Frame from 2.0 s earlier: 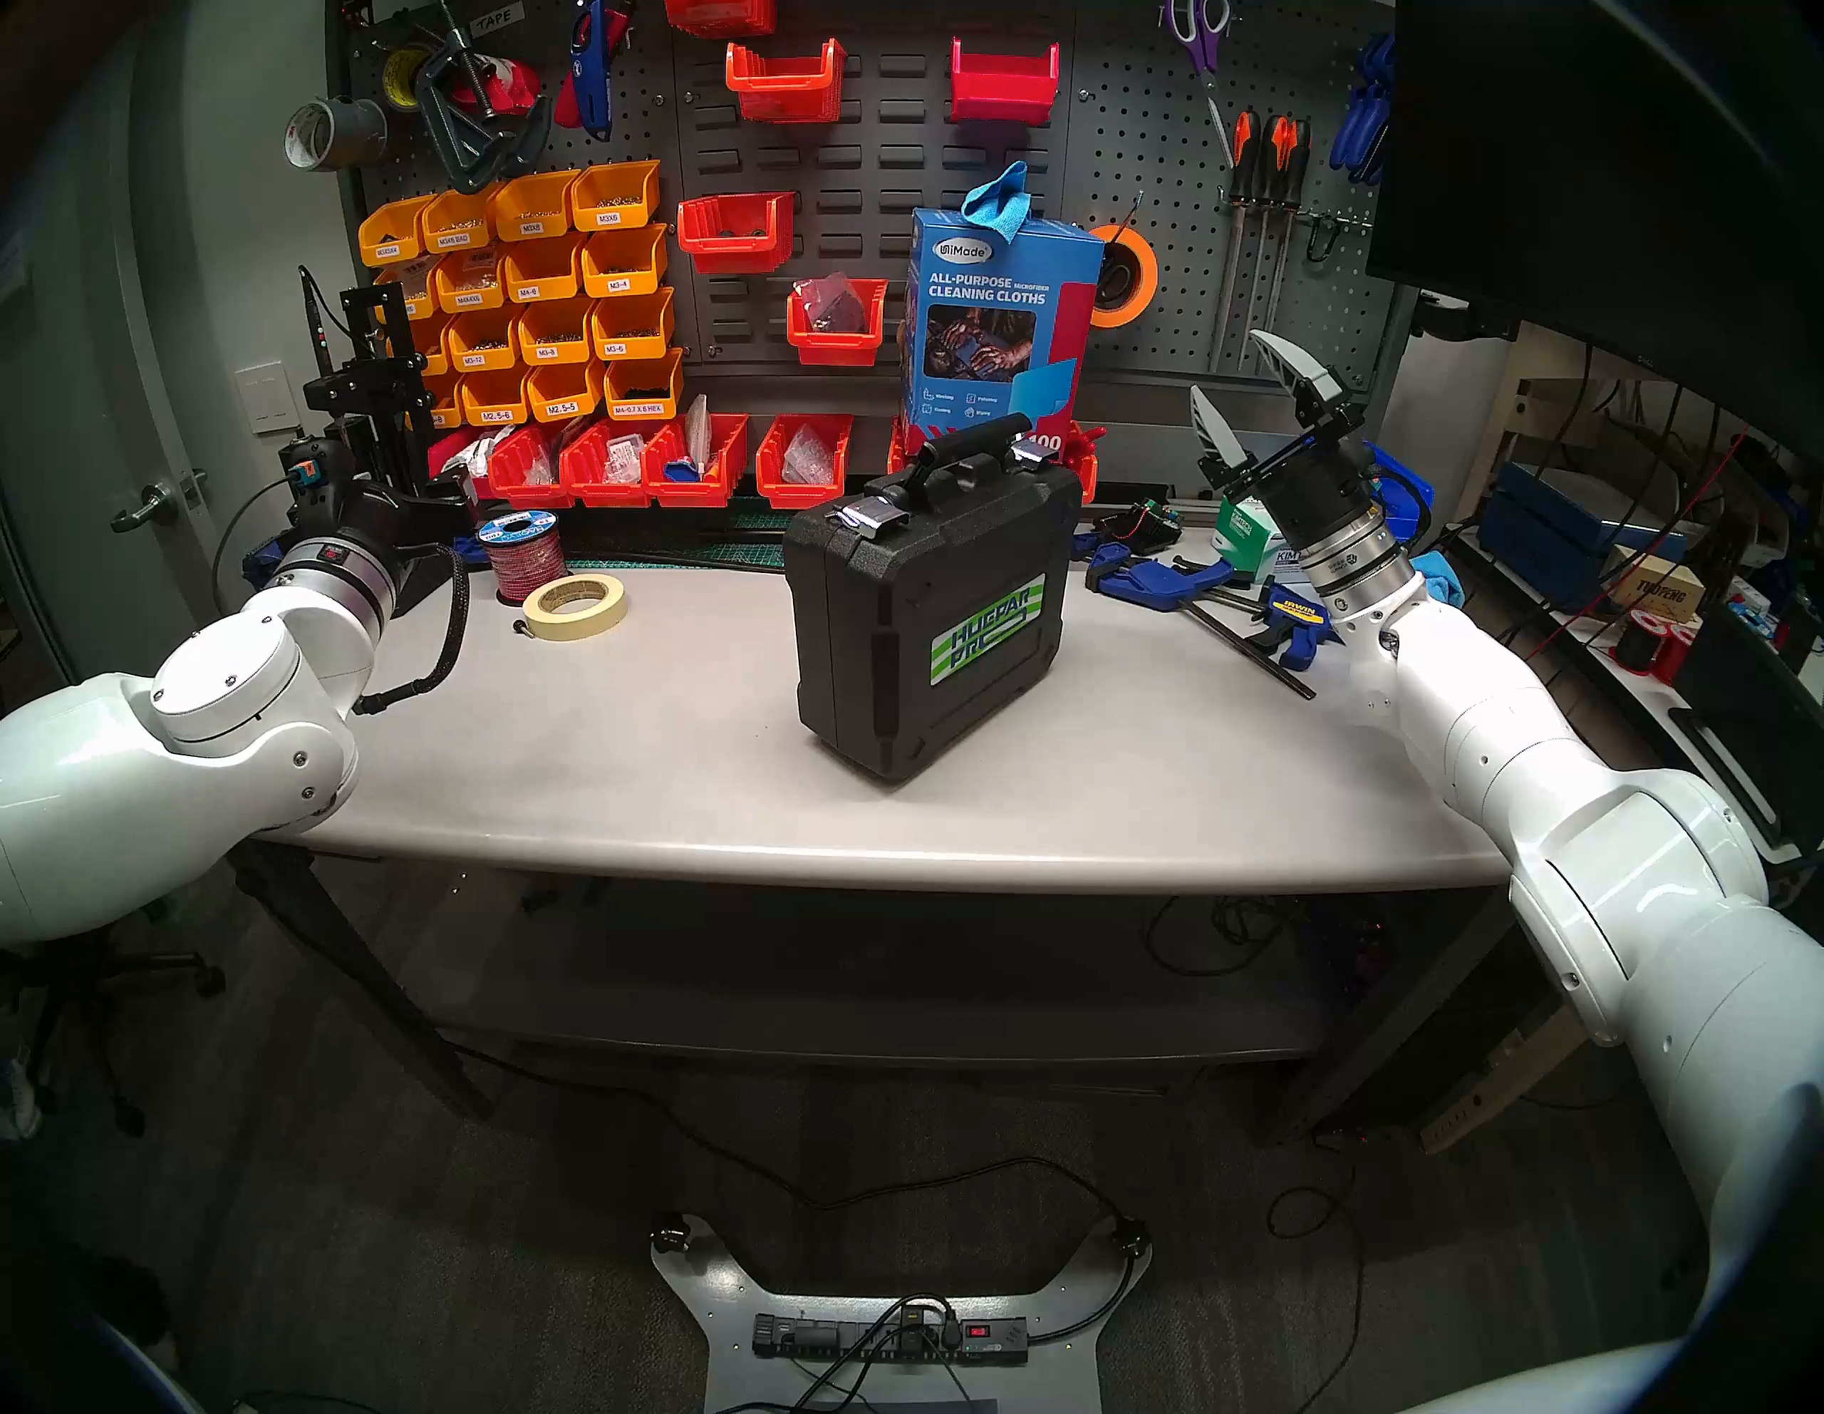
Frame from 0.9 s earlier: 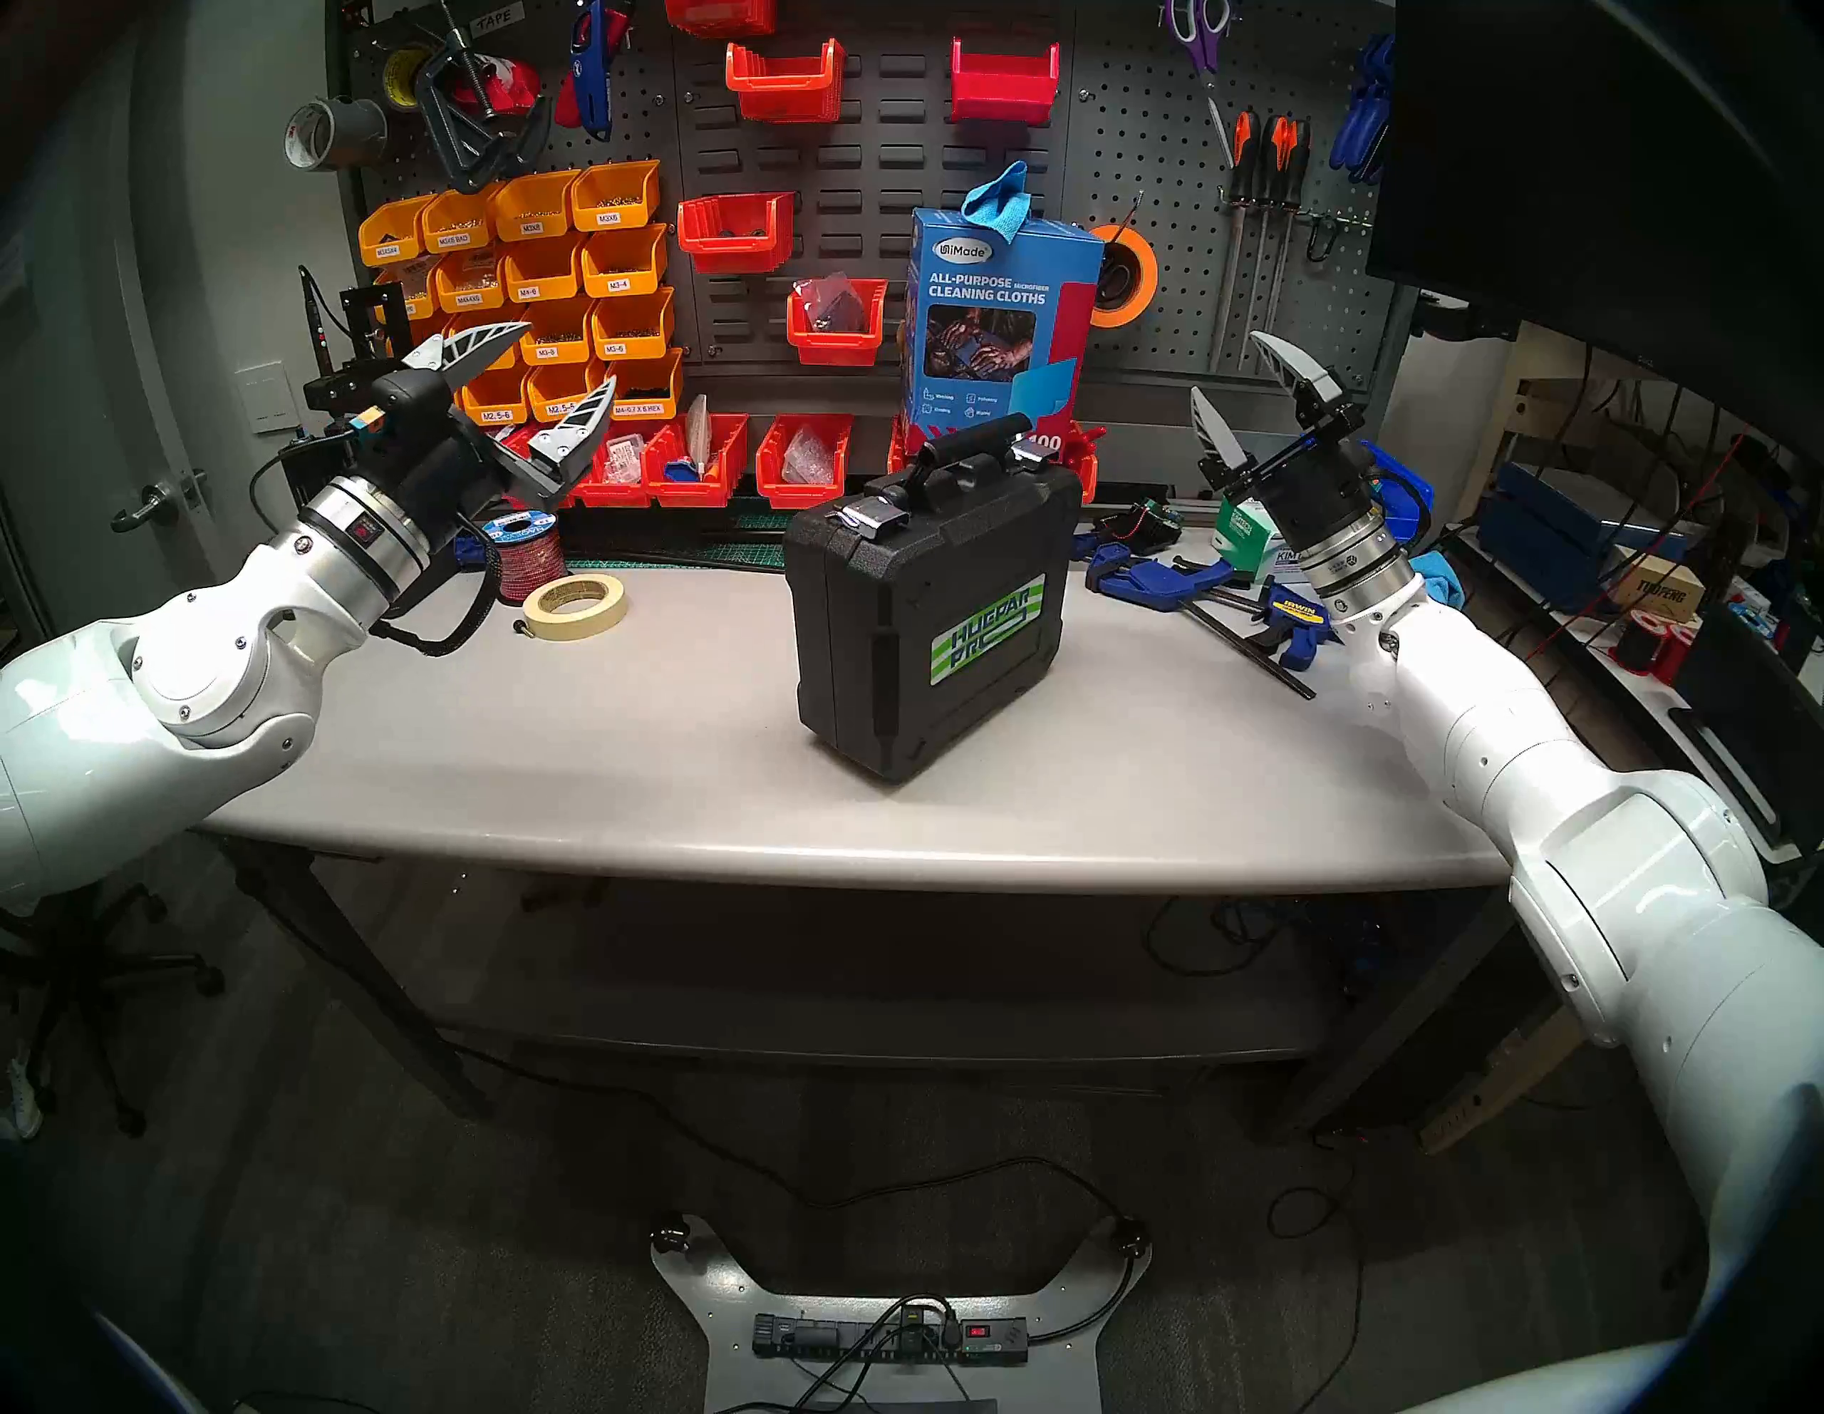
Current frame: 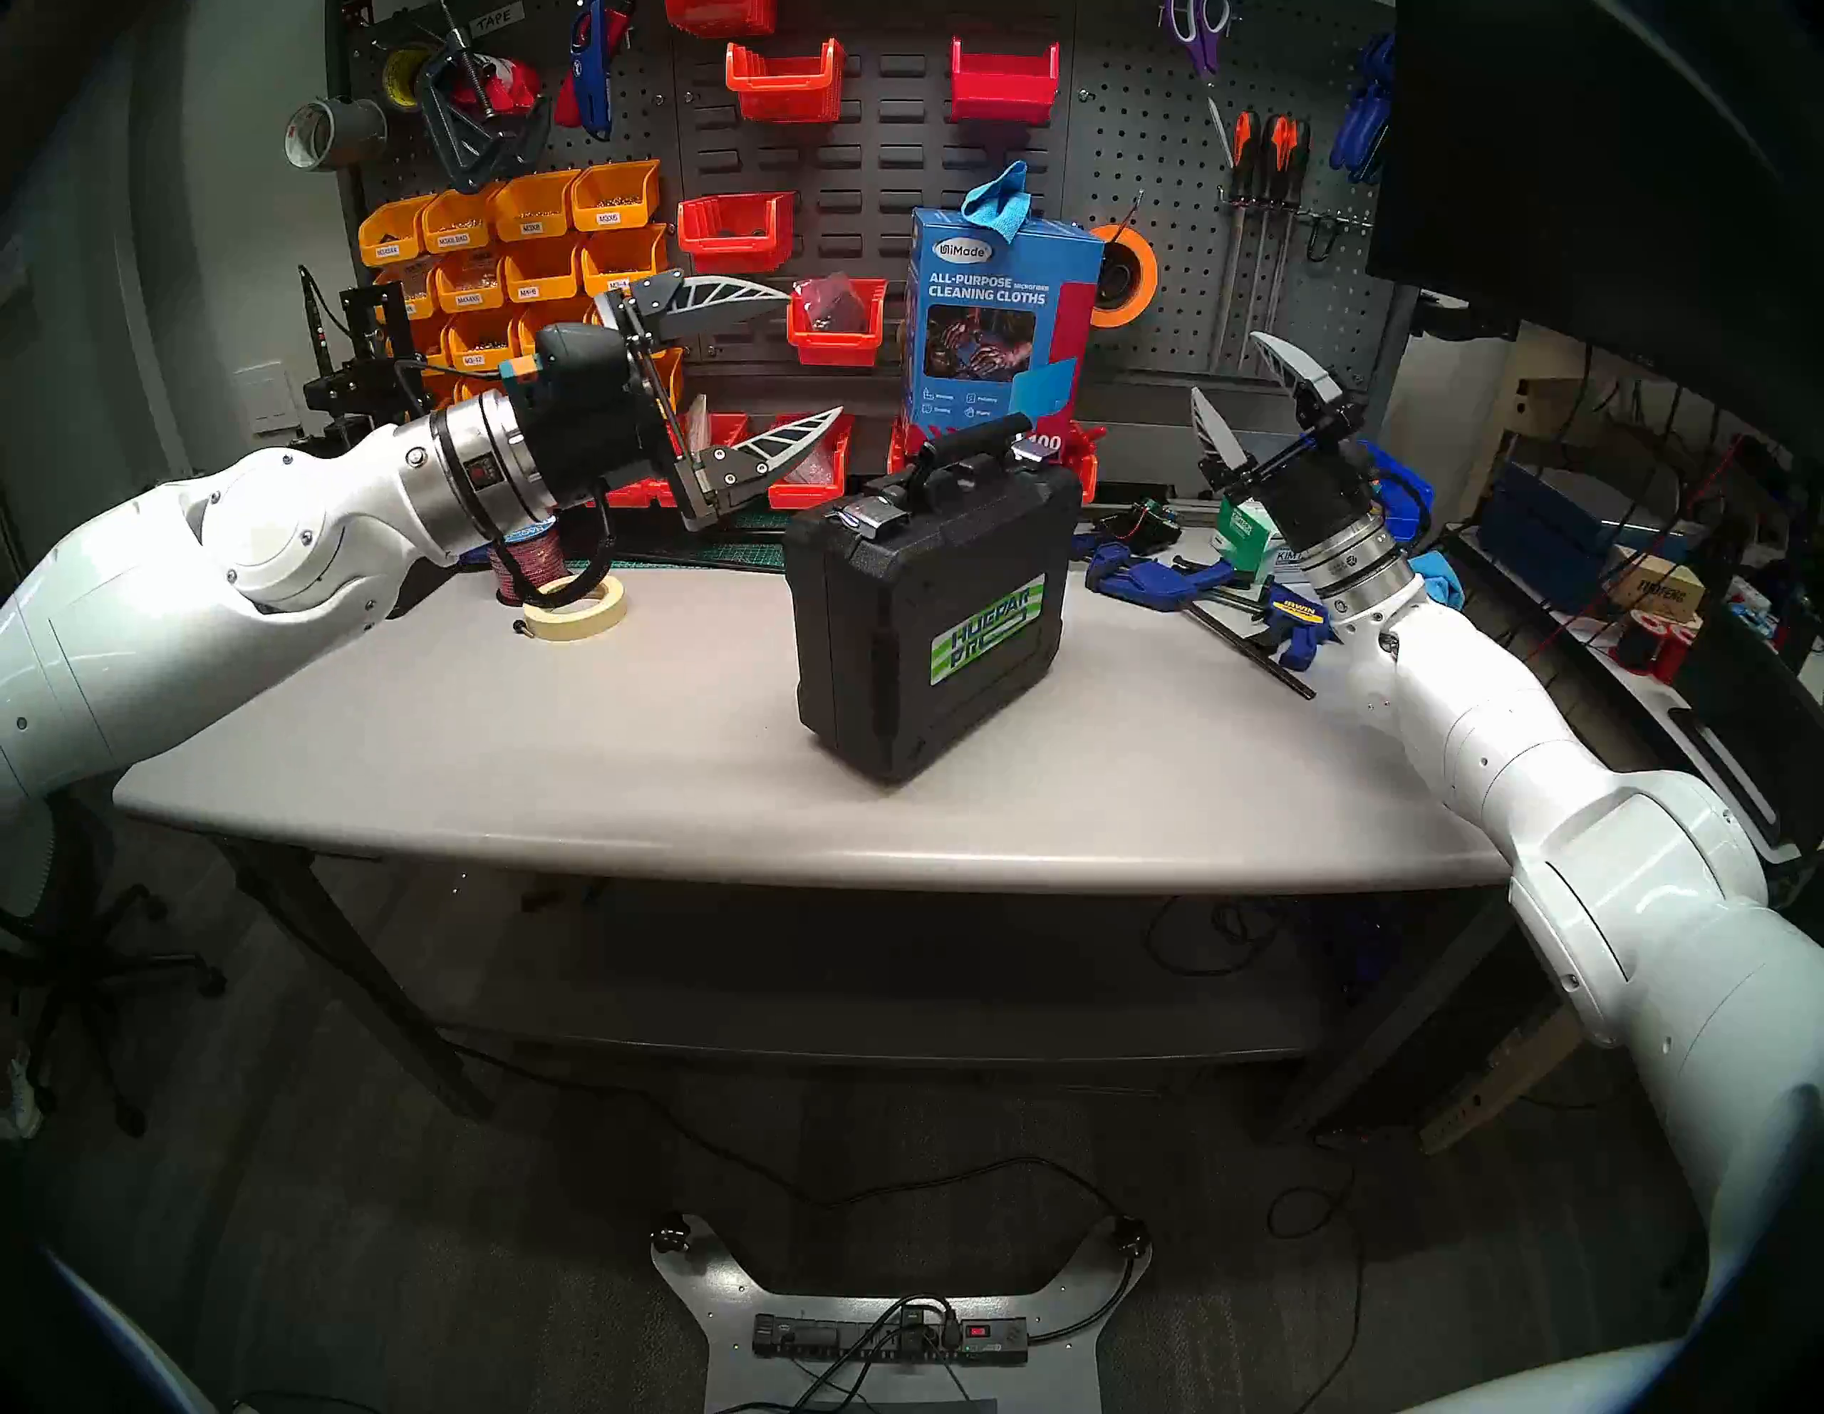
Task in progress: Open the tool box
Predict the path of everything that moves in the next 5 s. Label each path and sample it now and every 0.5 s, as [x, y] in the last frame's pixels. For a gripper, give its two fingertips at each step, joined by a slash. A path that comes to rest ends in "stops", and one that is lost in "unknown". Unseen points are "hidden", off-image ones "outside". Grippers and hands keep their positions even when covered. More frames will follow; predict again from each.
black tool box: [932, 610] [932, 610] [932, 610] [932, 610] [932, 610] [934, 608] [933, 598] [894, 578] [855, 559] [798, 616] [787, 624]
robot's left gripper: [727, 308]/[776, 420] [826, 344]/[844, 467] [851, 367]/[875, 467] [883, 386]/[920, 476] [885, 396]/[931, 478] [883, 401]/[933, 476] [892, 430]/[908, 451] [863, 431]/[865, 433] [774, 415]/[776, 416] [663, 581]/[665, 582] [653, 593]/[656, 593]

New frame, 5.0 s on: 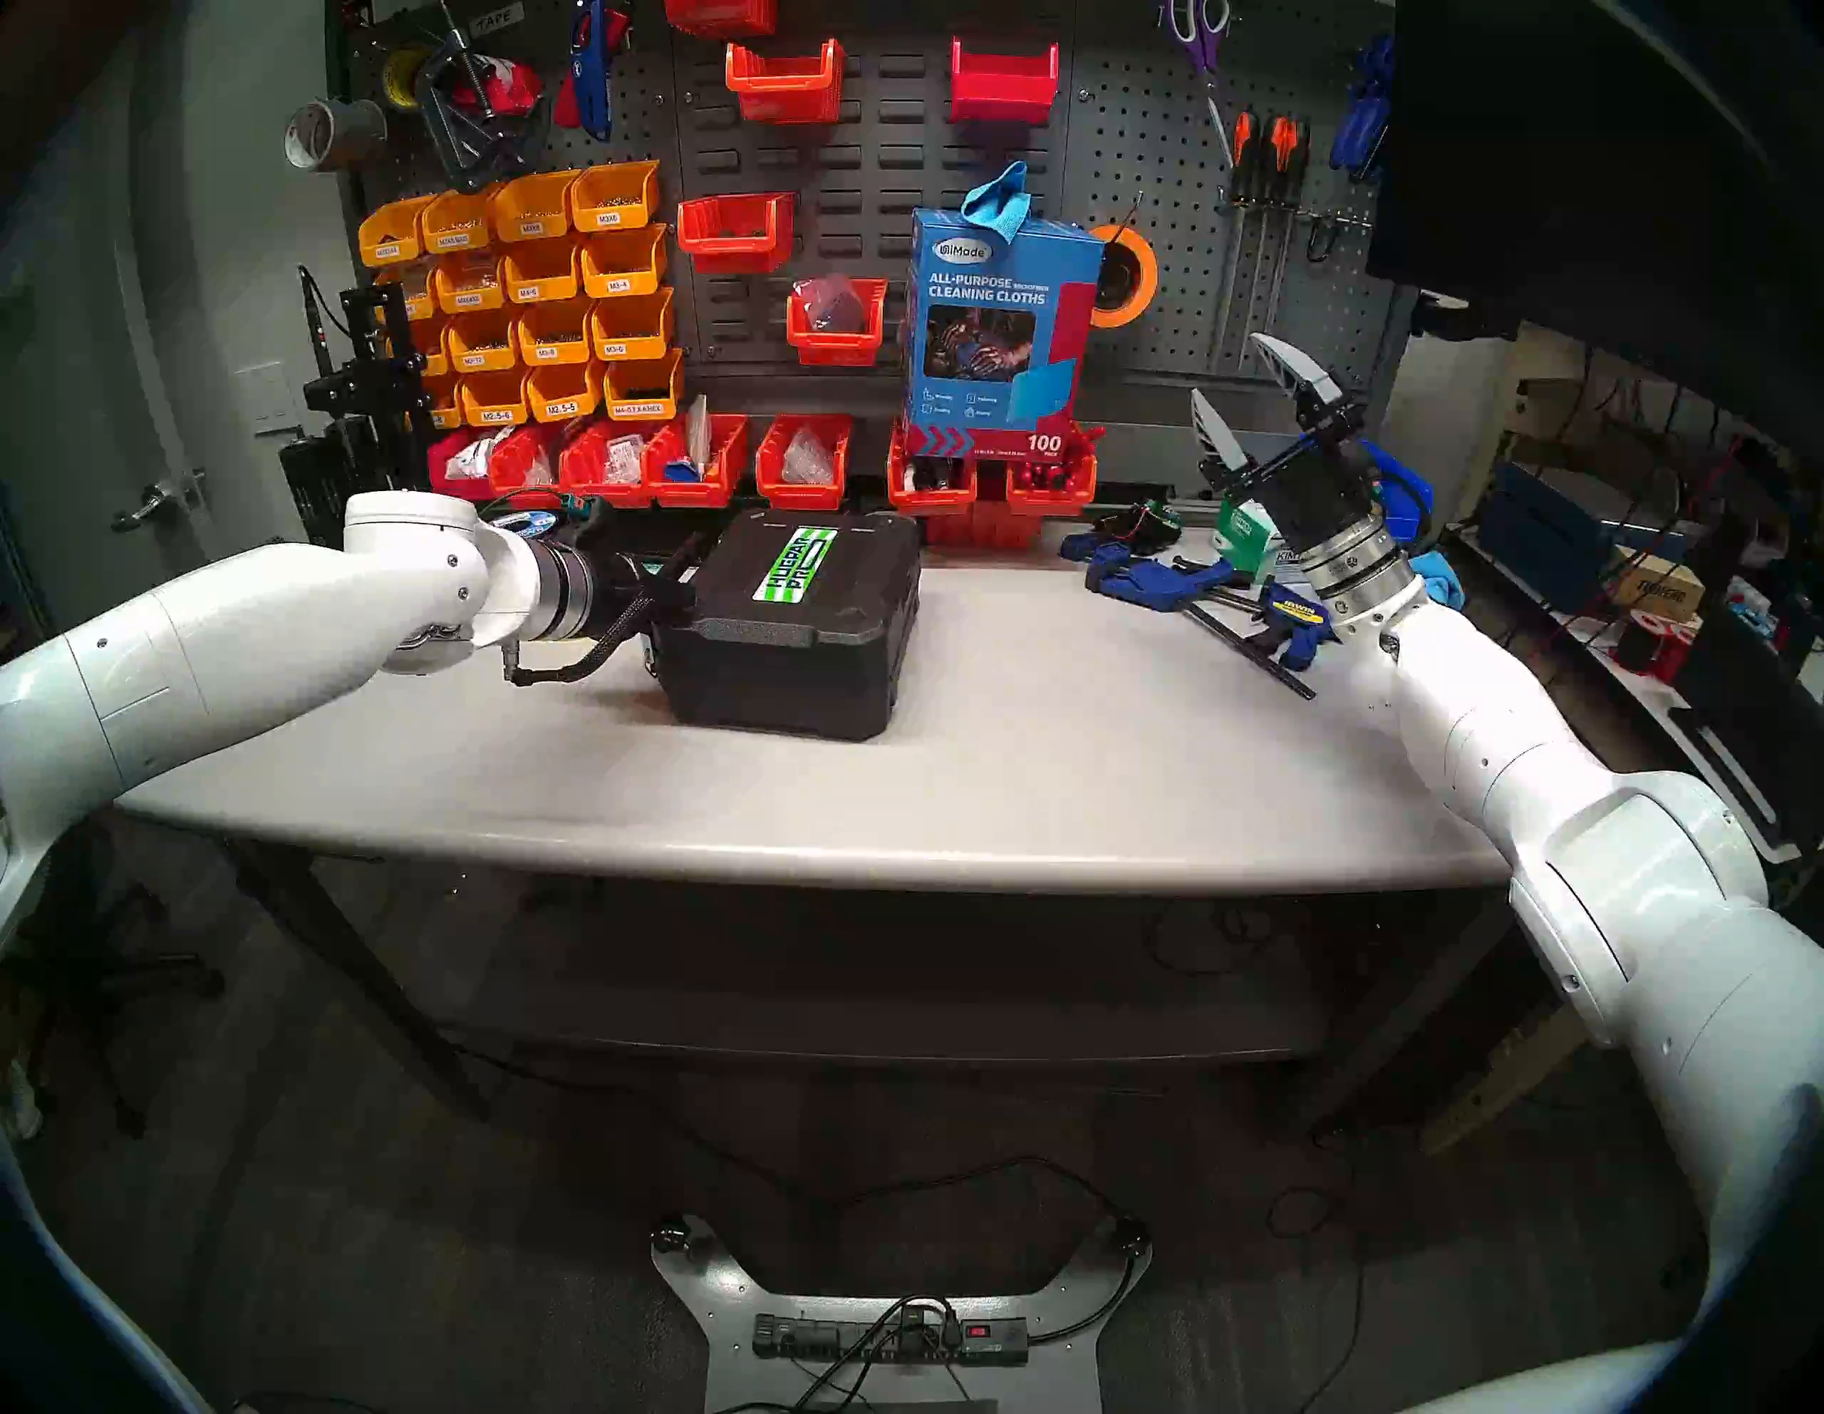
black tool box: [787, 624] [824, 656] [832, 673] [838, 687] [847, 685] [884, 677] stops
robot's left gripper: [653, 593]/[656, 593] [679, 623]/[682, 623] [693, 650]/[696, 650] [684, 658]/[688, 658] [682, 659]/[685, 659] [628, 676]/[713, 666] [630, 680]/[713, 662] [638, 675]/[714, 644] [633, 654]/[708, 620] [603, 641]/[678, 607] [580, 647]/[654, 612]
robot's right gripper: [1227, 425]/[1287, 377] [1227, 425]/[1287, 377] [1227, 425]/[1287, 377] [1227, 425]/[1287, 377] [1227, 425]/[1287, 377] [1202, 443]/[1258, 390] [1211, 462]/[1268, 406] [1201, 479]/[1259, 424] [1189, 480]/[1249, 424] [1200, 439]/[1264, 382] [1172, 427]/[1236, 364]

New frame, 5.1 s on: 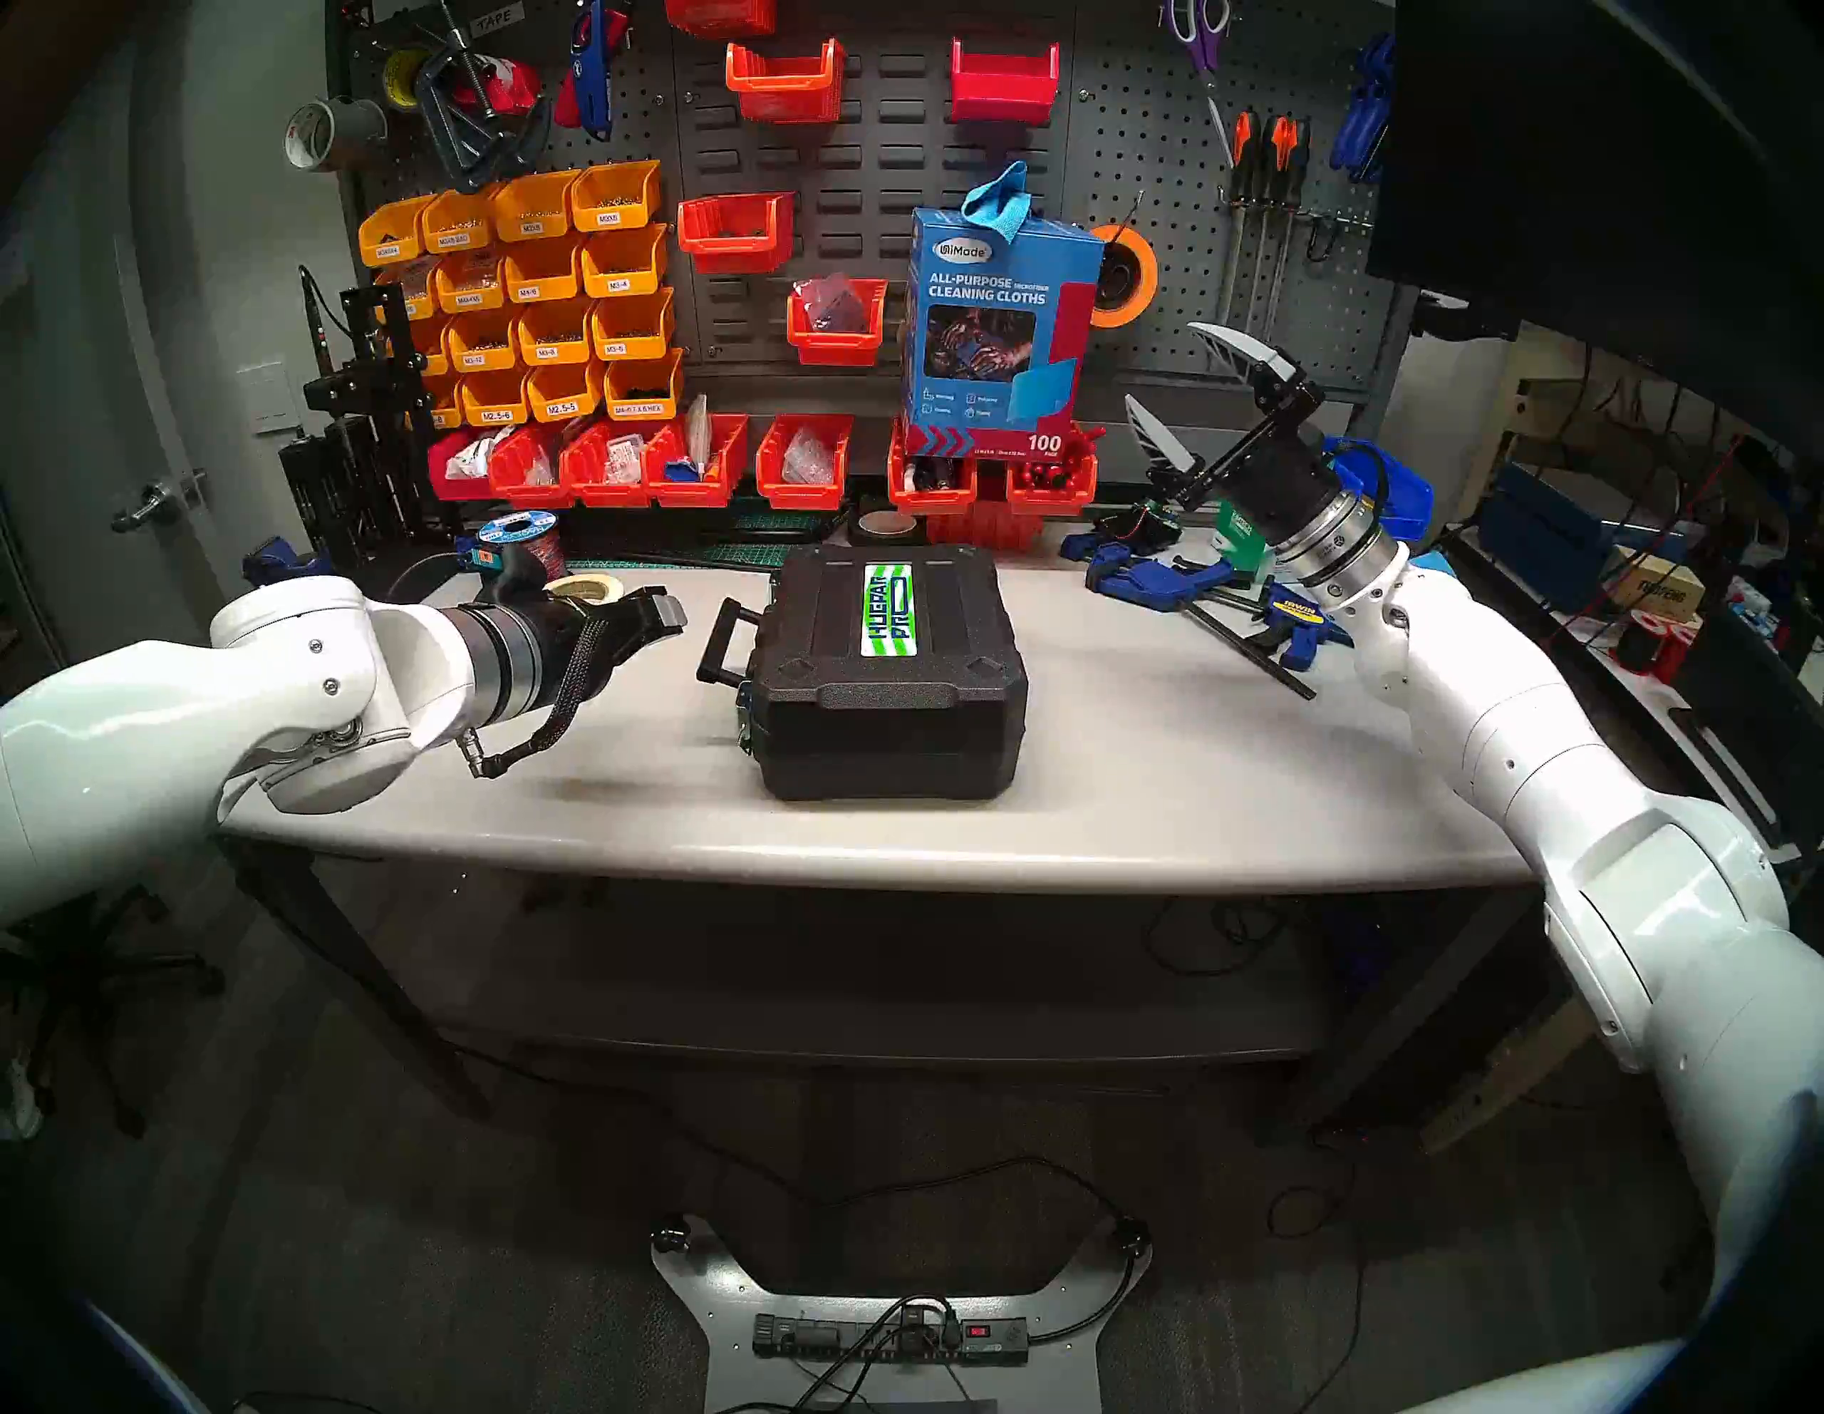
black tool box: [884, 673] [888, 673] [892, 673] [901, 670] [896, 670] [884, 666] [892, 662] [906, 680] [929, 689] [954, 695] [962, 693]
robot's left gripper: [580, 649]/[654, 613] [617, 656]/[690, 625] [670, 650]/[743, 624] [678, 652]/[750, 626] [698, 650]/[720, 641] [695, 670]/[703, 665] [700, 690]/[708, 686] [714, 709]/[721, 705] [743, 720]/[751, 715] [785, 724]/[793, 718] [776, 708]/[784, 702]
robot's right gripper: [1169, 428]/[1234, 364] [1170, 445]/[1236, 382] [1188, 436]/[1255, 376] [1202, 433]/[1268, 374] [1201, 428]/[1267, 368] [1196, 436]/[1260, 375] [1202, 436]/[1267, 376] [1208, 440]/[1275, 380] [1213, 442]/[1283, 383] [1222, 446]/[1292, 388] [1226, 453]/[1296, 395]

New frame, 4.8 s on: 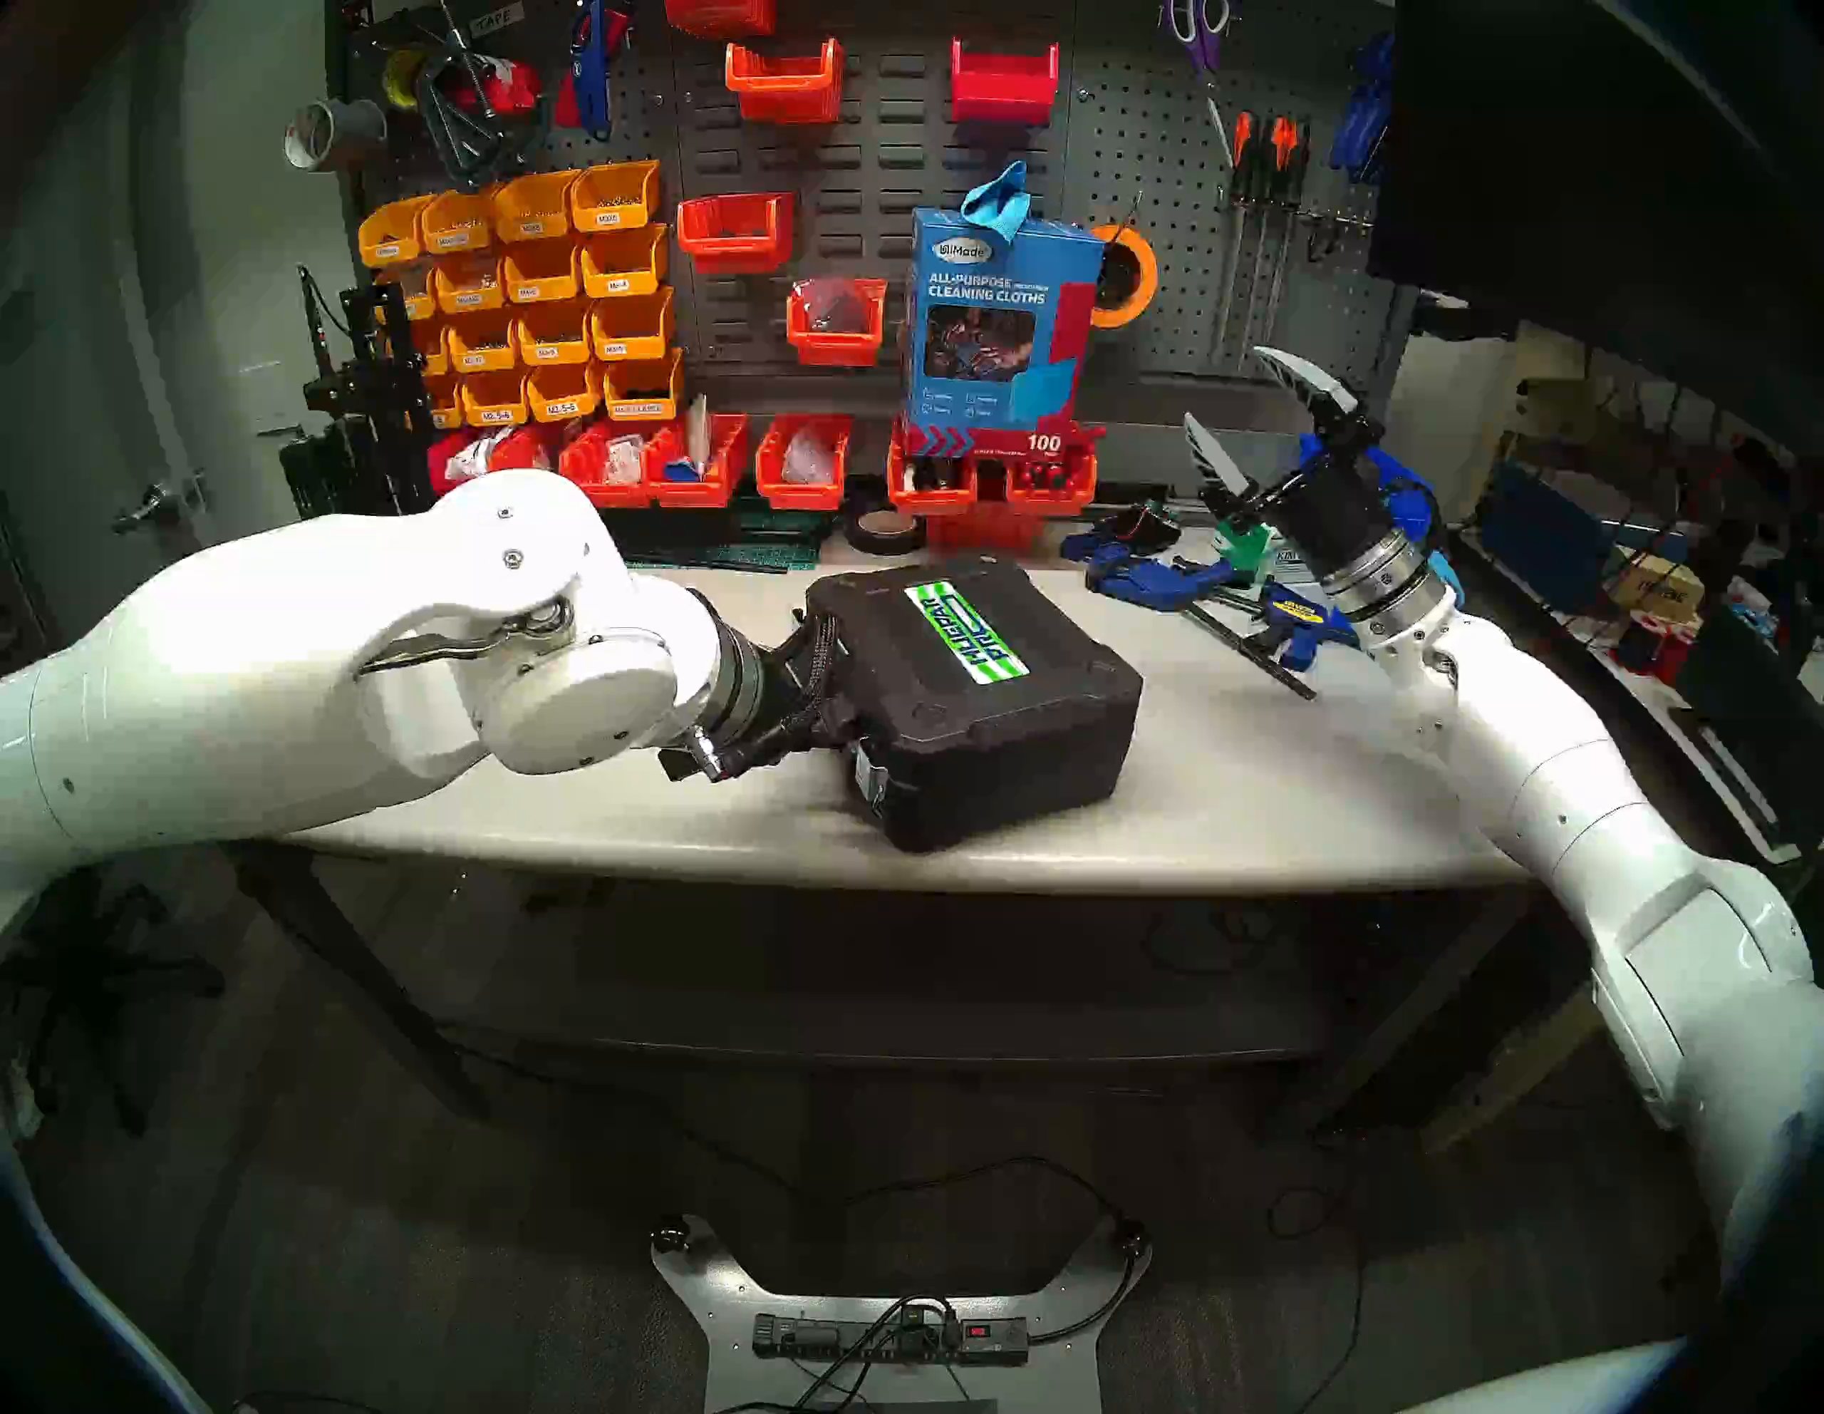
black tool box: [969, 699] [951, 685] [933, 672] [915, 658] [936, 648] [958, 637] stops
robot's left gripper: [783, 714]/[790, 709] [771, 704]/[779, 699] [747, 703]/[755, 698] [747, 693]/[755, 688] [797, 674]/[804, 668] [824, 667]/[831, 662] [827, 669]/[837, 662] [767, 693]/[845, 632] [707, 678]/[785, 615] [643, 679]/[687, 647] [662, 673]/[665, 671]
robot's right gripper: [1226, 449]/[1296, 391] [1227, 456]/[1298, 397] [1230, 462]/[1300, 403] [1225, 466]/[1296, 406] [1216, 464]/[1288, 403] [1209, 470]/[1283, 408] [1207, 473]/[1281, 411] [1195, 482]/[1266, 419] [1174, 484]/[1244, 421] [1160, 486]/[1228, 421] [1151, 489]/[1216, 422]

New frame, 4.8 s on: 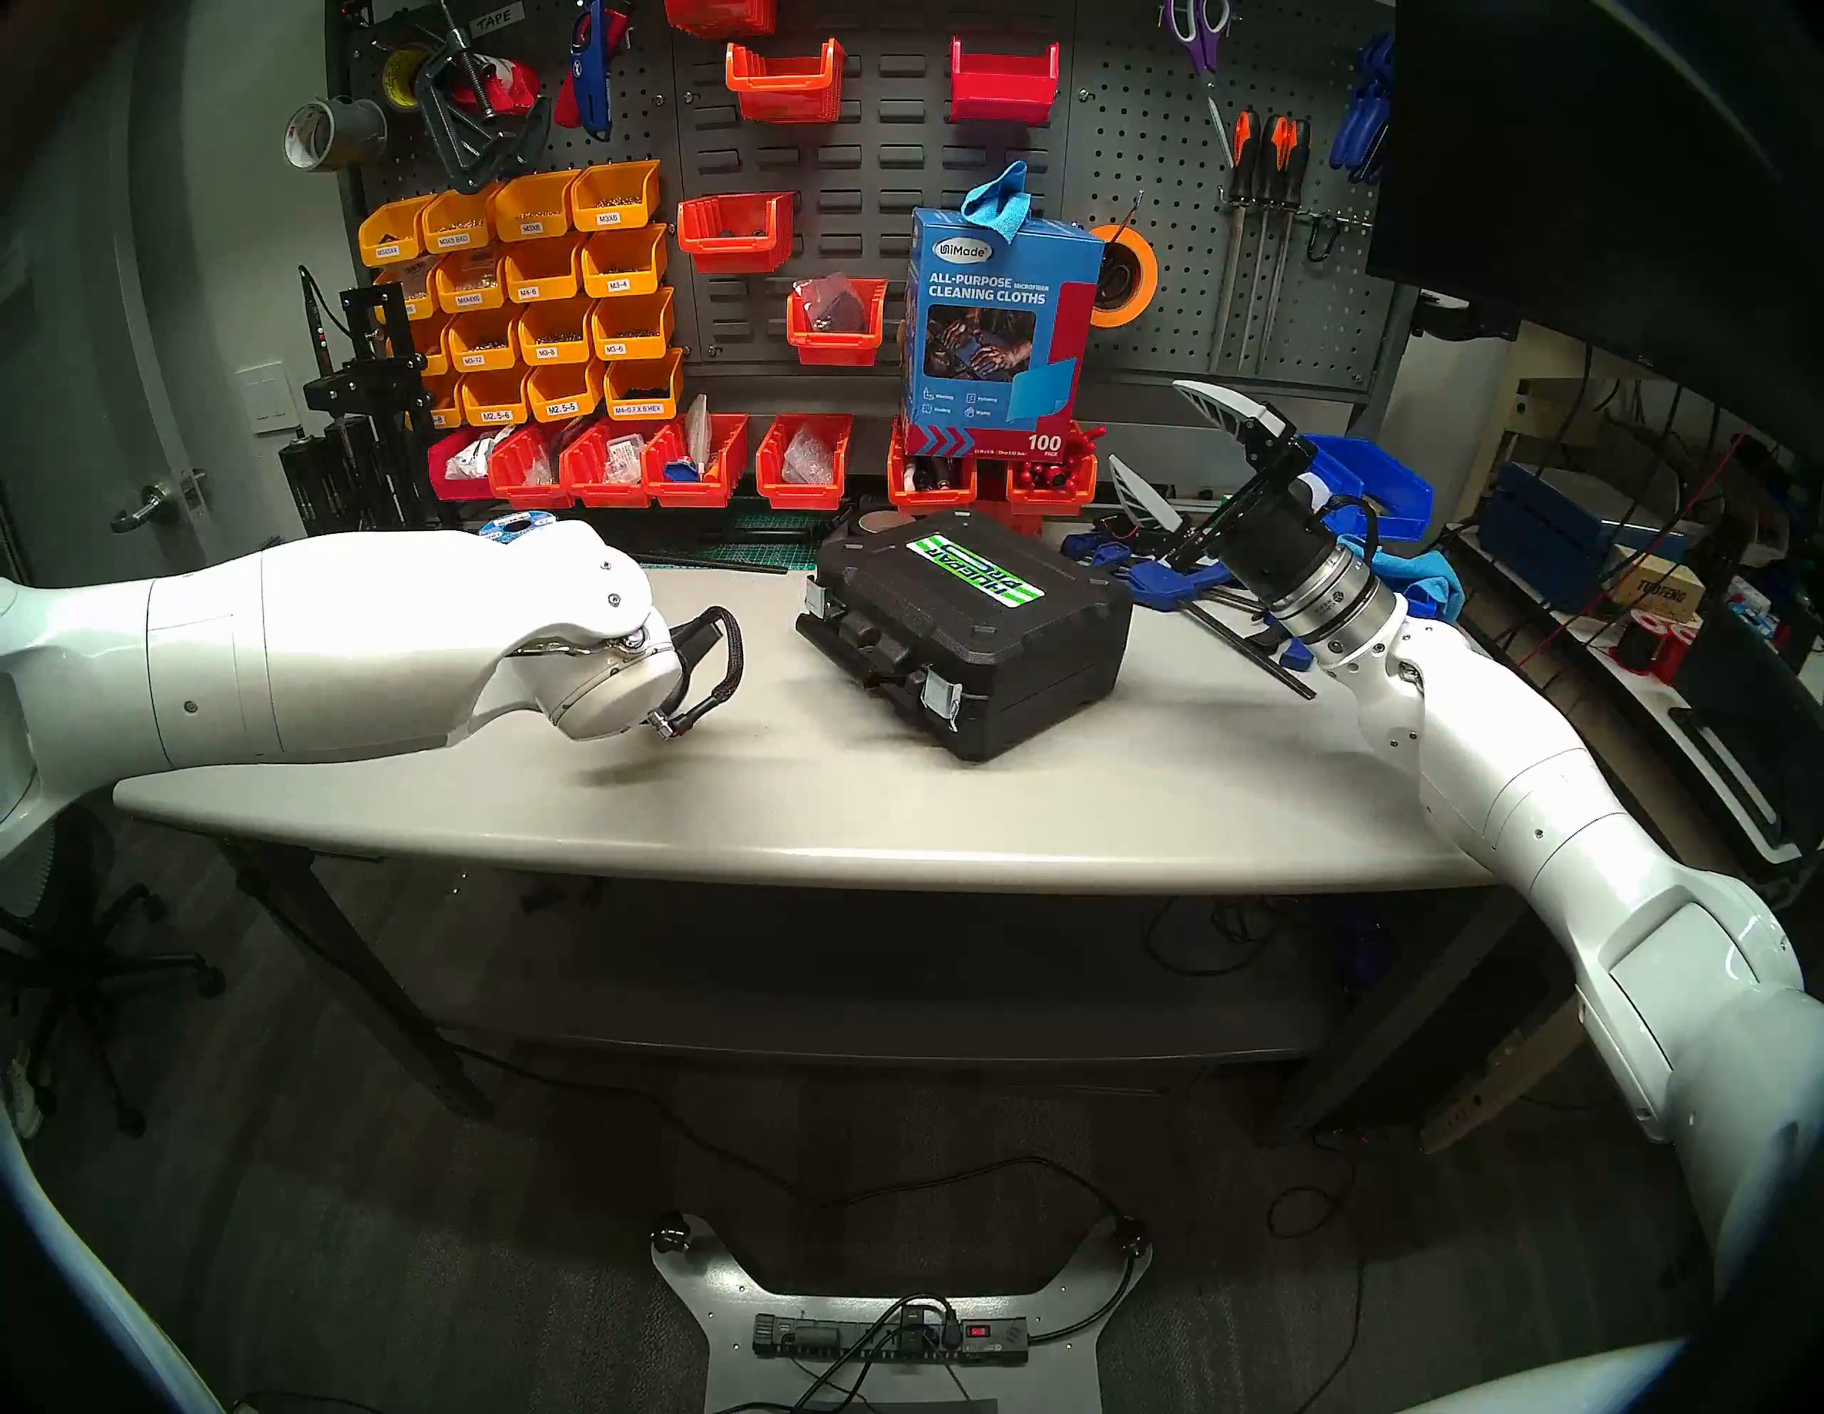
black tool box: [969, 630] [969, 630] [969, 630] [969, 630] [969, 630] [969, 630] [971, 630] [984, 634] [1015, 643] [1042, 651] [1050, 654]
robot's left gripper: [650, 675]/[653, 673] [677, 655]/[681, 654] [655, 612]/[658, 612] [660, 614]/[663, 616] [674, 593]/[676, 595] [717, 570]/[718, 572] [770, 550]/[771, 553] [809, 561]/[810, 563] [834, 586]/[836, 588] [835, 630]/[836, 633] [848, 643]/[849, 646]

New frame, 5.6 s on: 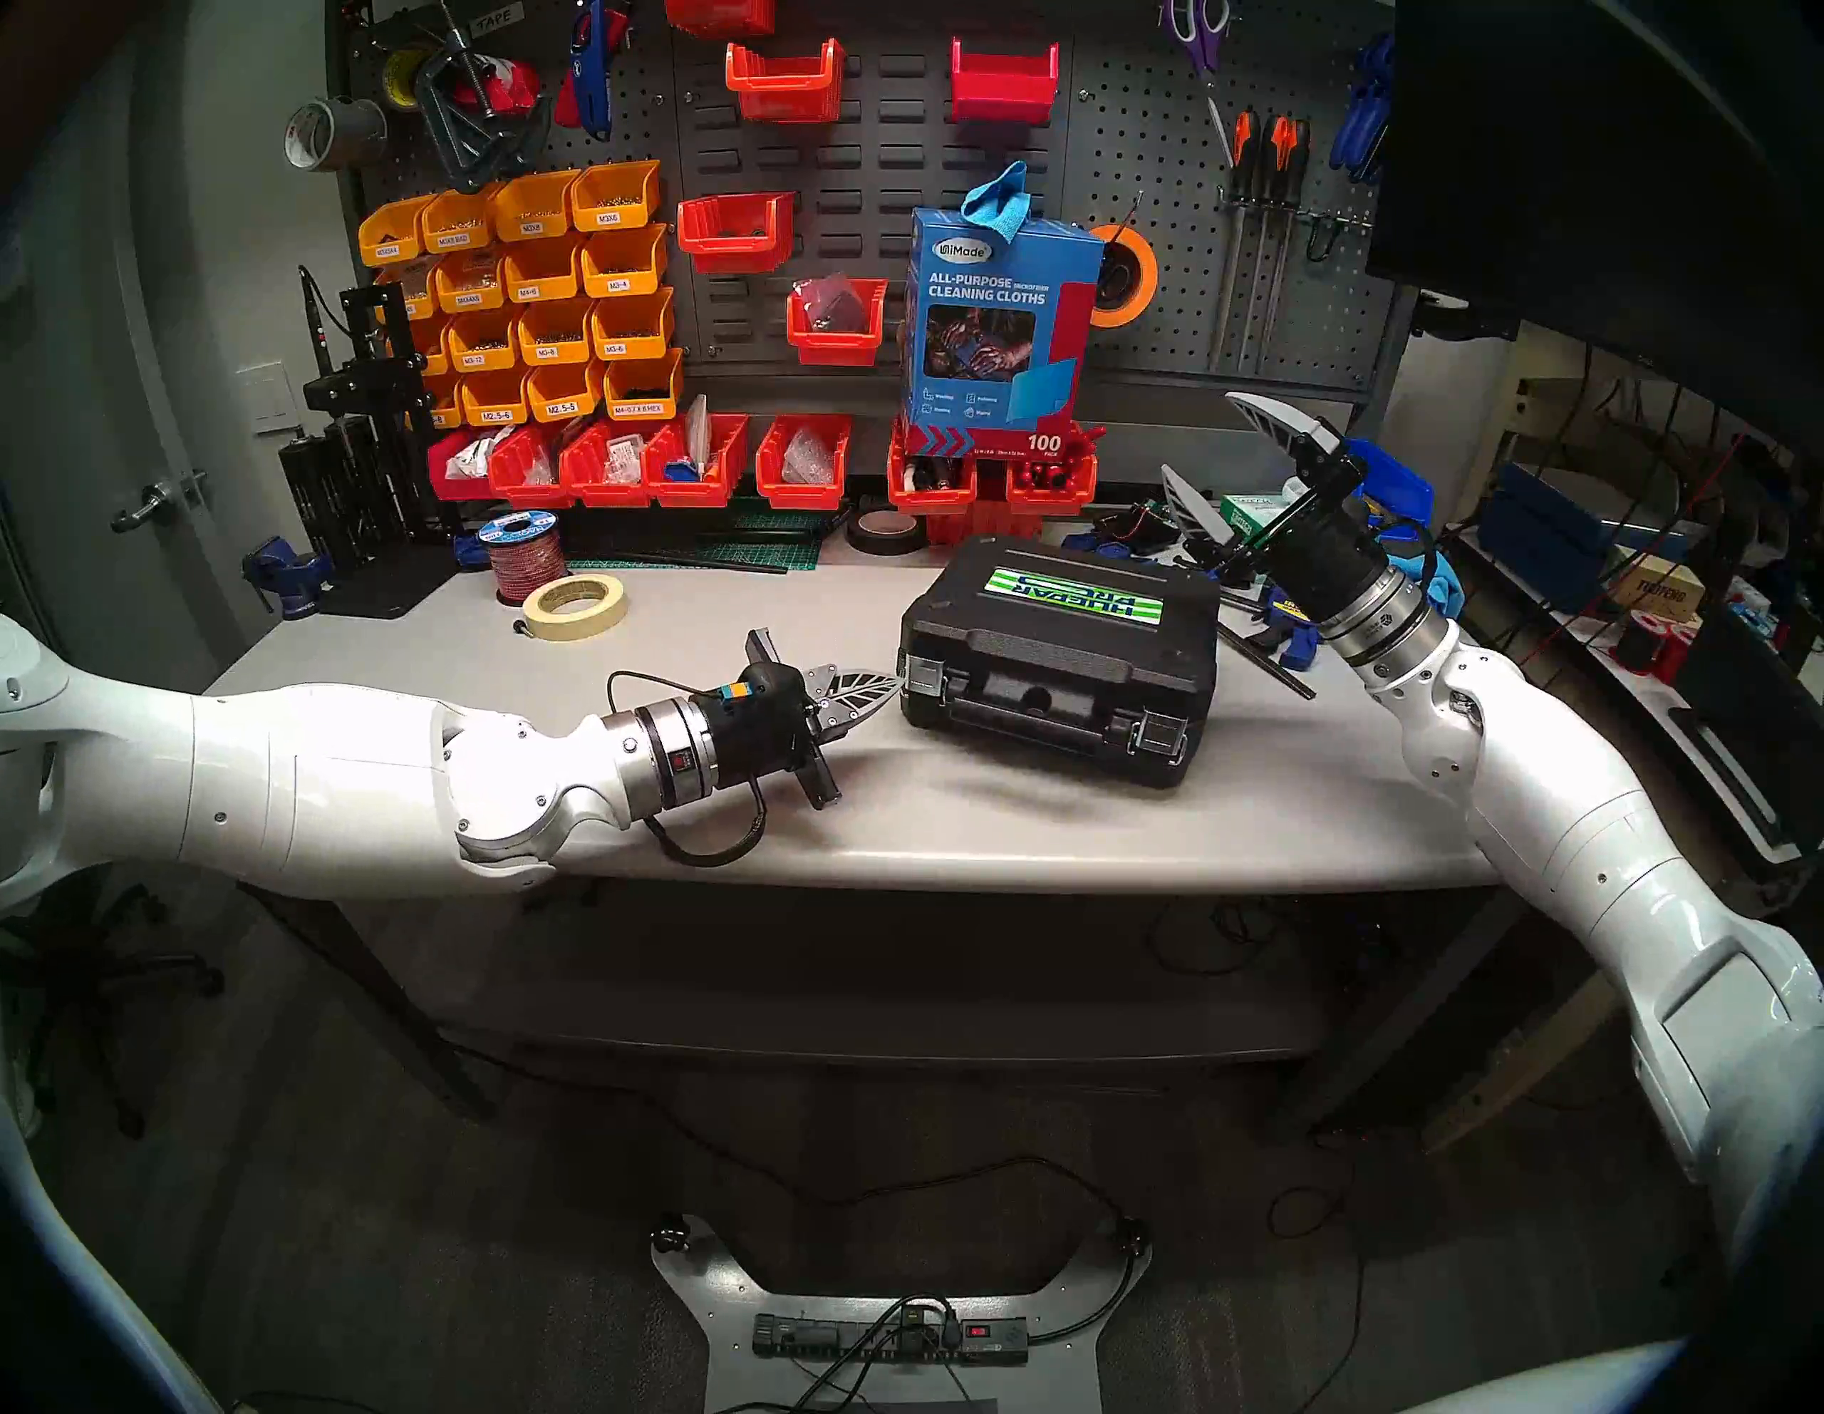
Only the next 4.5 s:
robot's left gripper: [858, 686]/[860, 689] [846, 669]/[848, 672] [840, 658]/[842, 661] [841, 655]/[843, 659] [841, 621]/[855, 673] [875, 621]/[879, 675] [871, 642]/[870, 683] [899, 627]/[899, 662] [901, 647]/[898, 681] [897, 606]/[895, 636]
robot's right gripper: [1206, 499]/[1273, 436] [1217, 500]/[1286, 438] [1211, 500]/[1278, 438] [1204, 499]/[1269, 437] [1205, 495]/[1272, 433] [1224, 494]/[1292, 434] [1235, 496]/[1304, 437] stops

